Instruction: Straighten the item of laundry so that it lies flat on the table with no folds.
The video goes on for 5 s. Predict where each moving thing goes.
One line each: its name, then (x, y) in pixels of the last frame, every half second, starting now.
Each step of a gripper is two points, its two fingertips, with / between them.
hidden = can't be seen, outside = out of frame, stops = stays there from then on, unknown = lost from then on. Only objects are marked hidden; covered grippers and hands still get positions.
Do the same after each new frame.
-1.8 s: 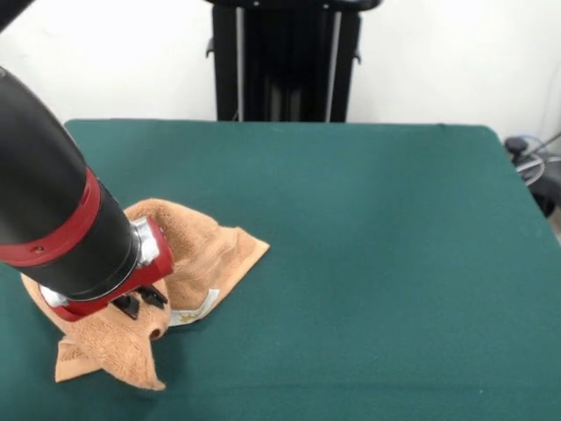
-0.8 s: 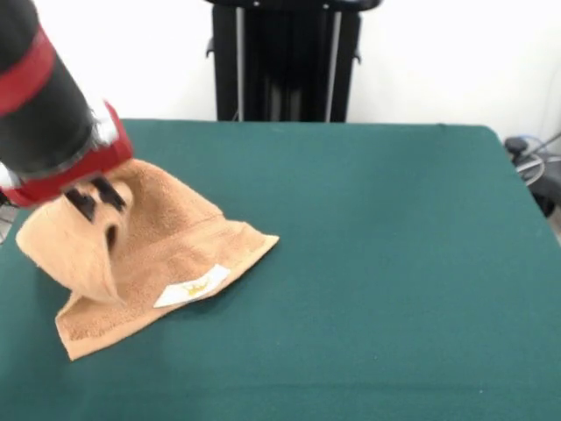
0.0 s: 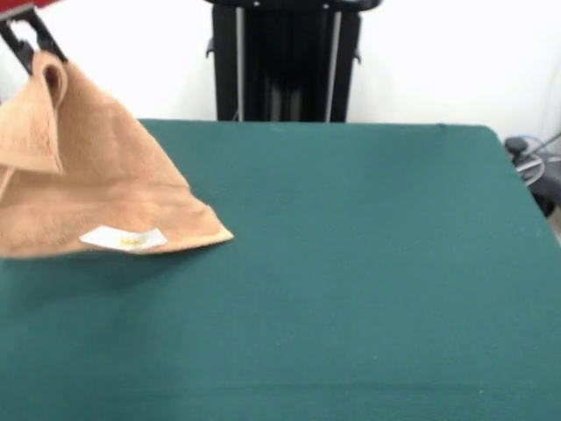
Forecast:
orange towel: (86, 179) (96, 146) (118, 123) (152, 100) (189, 79) (224, 56) (266, 32) (292, 15) (306, 15) (327, 26) (340, 41)
gripper: (54, 66)/(52, 67) (74, 28)/(72, 29) (107, 15)/(105, 16) outside outside outside outside outside outside outside outside

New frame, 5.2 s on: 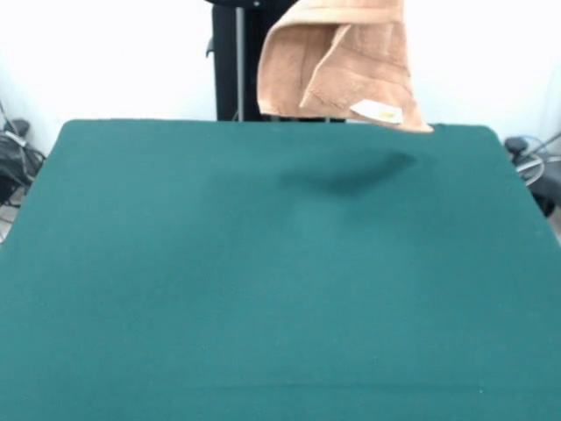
orange towel: (344, 46) (348, 65) (347, 86) (340, 107) (333, 119) (328, 120) (326, 121) (326, 123) (326, 126) (327, 132) (331, 140)
gripper: outside outside outside (368, 21)/(366, 21) (351, 46)/(349, 46) (346, 54)/(344, 55) (343, 61)/(341, 61) (345, 65)/(343, 66) (346, 72)/(345, 73) (345, 92)/(344, 92) (353, 134)/(352, 134)

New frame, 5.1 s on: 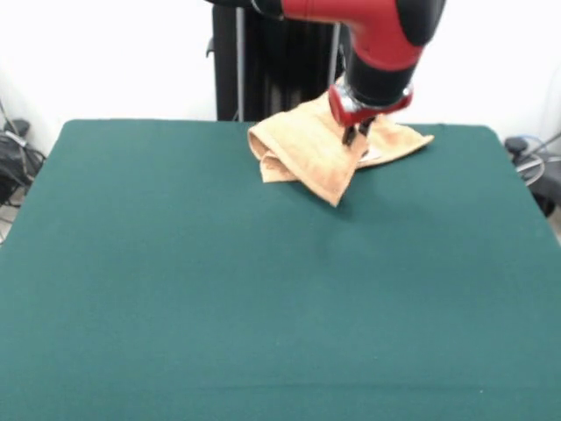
orange towel: (331, 142) (333, 150) (334, 160) (334, 170) (335, 176) (338, 183) (346, 195) (353, 205) (357, 213) (358, 219) (360, 223)
gripper: (355, 146)/(353, 146) (355, 174)/(354, 175) (355, 193)/(354, 194) (355, 213)/(353, 213) (354, 221)/(353, 222) (357, 224)/(356, 225) (373, 241)/(372, 242) (380, 259)/(378, 259) (382, 268)/(380, 268) (384, 277)/(382, 277) (385, 284)/(383, 285)

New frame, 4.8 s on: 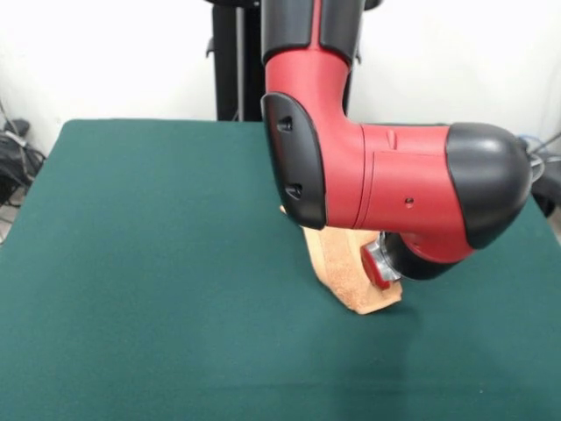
orange towel: (359, 221) (361, 226) (365, 235) (366, 238) (367, 240) (368, 242) stops
gripper: (384, 280)/(383, 281) (387, 289)/(386, 290) (394, 302)/(393, 303) (395, 304)/(393, 305) (395, 308)/(394, 309) (396, 311)/(394, 312) (396, 312)/(395, 313) (396, 312)/(395, 313) (396, 312)/(395, 313) (410, 312)/(383, 325) (411, 315)/(383, 329)

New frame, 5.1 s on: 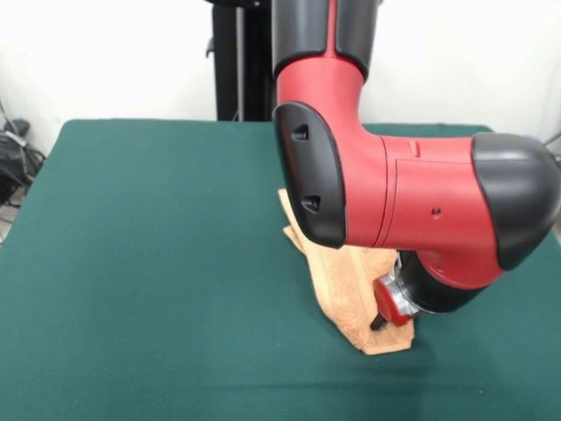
gripper: (411, 315)/(383, 329) (413, 315)/(385, 328) (423, 314)/(395, 328) (442, 311)/(412, 326) (460, 297)/(429, 312) (446, 288)/(412, 304) (357, 291)/(318, 303) (311, 274)/(270, 284) (309, 249)/(270, 258) (299, 242)/(263, 250) (281, 222)/(248, 229)

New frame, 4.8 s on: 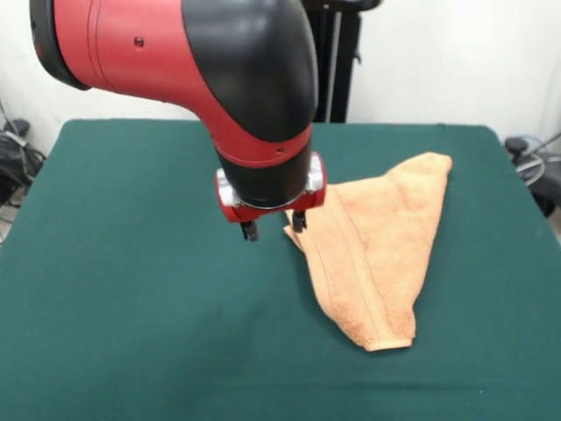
gripper: (292, 229)/(257, 237) (276, 214)/(244, 222) (293, 201)/(264, 211) (331, 183)/(304, 195) (351, 186)/(325, 200) (350, 209)/(325, 221) (339, 213)/(315, 226) (326, 215)/(303, 227) (312, 214)/(289, 226) (296, 200)/(275, 212) (293, 164)/(274, 176)

